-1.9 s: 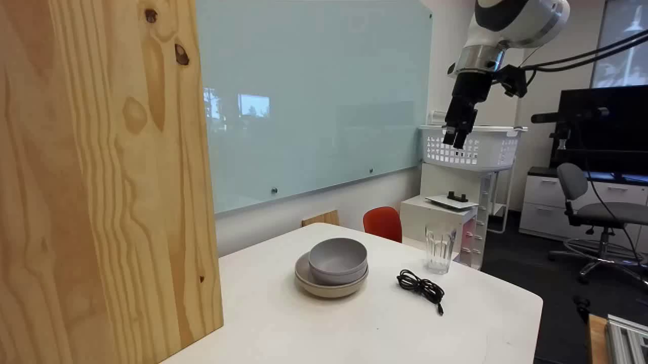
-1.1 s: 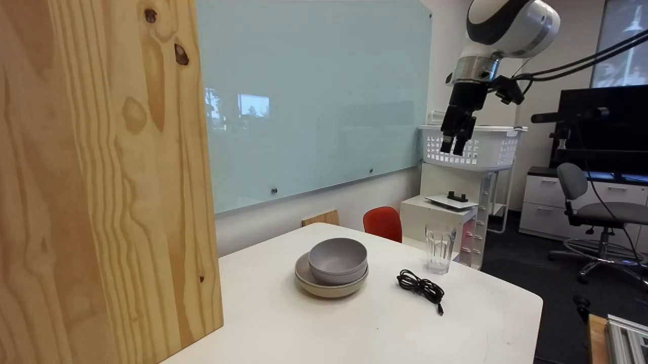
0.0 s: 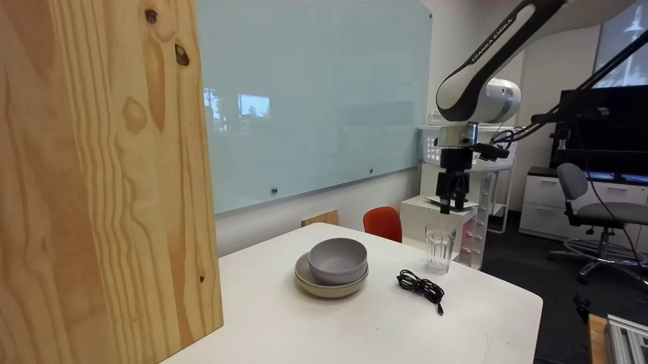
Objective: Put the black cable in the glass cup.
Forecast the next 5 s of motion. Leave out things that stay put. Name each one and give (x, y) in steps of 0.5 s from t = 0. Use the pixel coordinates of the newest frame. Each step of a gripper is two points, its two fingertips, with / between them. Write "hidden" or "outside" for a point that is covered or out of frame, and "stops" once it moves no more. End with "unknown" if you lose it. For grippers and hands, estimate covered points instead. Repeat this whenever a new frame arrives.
gripper: (459, 209)/(446, 213) (445, 229)/(429, 237) (438, 243)/(423, 256) (427, 237)/(411, 250) (434, 258)/(417, 272) (437, 268)/(420, 283) (446, 270)/(429, 285) (452, 276)/(440, 286) (438, 267)/(423, 280) (428, 267)/(412, 281) (432, 279)/(421, 290)

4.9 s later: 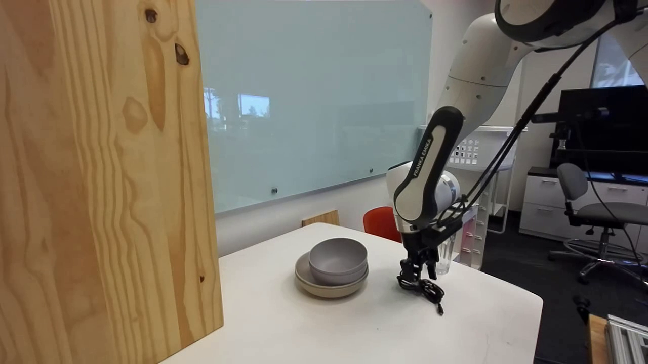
black cable: (420, 287) (421, 283) (398, 248) (400, 200) (417, 185) (439, 186) (445, 190) (439, 195) (434, 200) (431, 201) (437, 198)
gripper: (432, 277)/(419, 290) (430, 284)/(425, 289) (405, 257)/(401, 260) (404, 202)/(400, 205) (424, 181)/(419, 185) (445, 191)/(439, 194) (452, 187)/(447, 191) (443, 196)/(438, 200) (441, 205)/(437, 209) (436, 203)/(433, 207) (442, 204)/(439, 209)

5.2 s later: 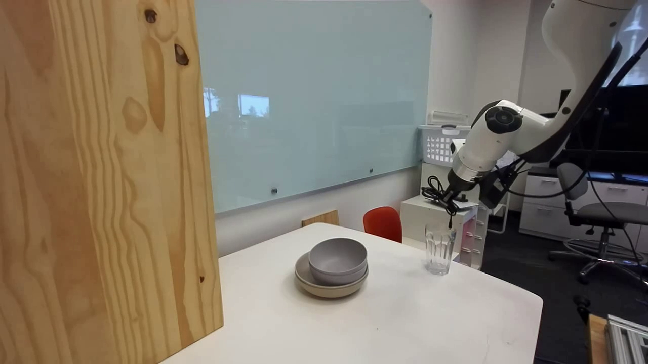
black cable: (440, 197) (442, 187) (432, 188) (418, 200) (421, 206) (421, 207) (414, 206) (418, 201) (418, 199) (420, 202) (422, 212)
gripper: (446, 201)/(443, 205) (447, 191)/(444, 195) (438, 192)/(435, 195) (423, 203)/(419, 207) (427, 212)/(424, 215) (426, 212)/(423, 215) (419, 212)/(415, 215) (423, 206)/(420, 209) (424, 203)/(420, 207) (425, 206)/(422, 210) (431, 213)/(427, 217)

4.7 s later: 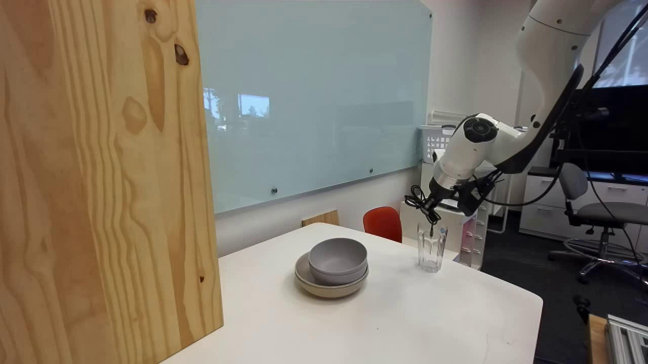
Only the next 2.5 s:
black cable: (422, 205) (422, 218) (423, 224) stops
gripper: (428, 210)/(425, 214) (433, 215)/(429, 220) (438, 209)/(426, 223) (442, 213)/(424, 226) (442, 240)/(424, 255) unknown

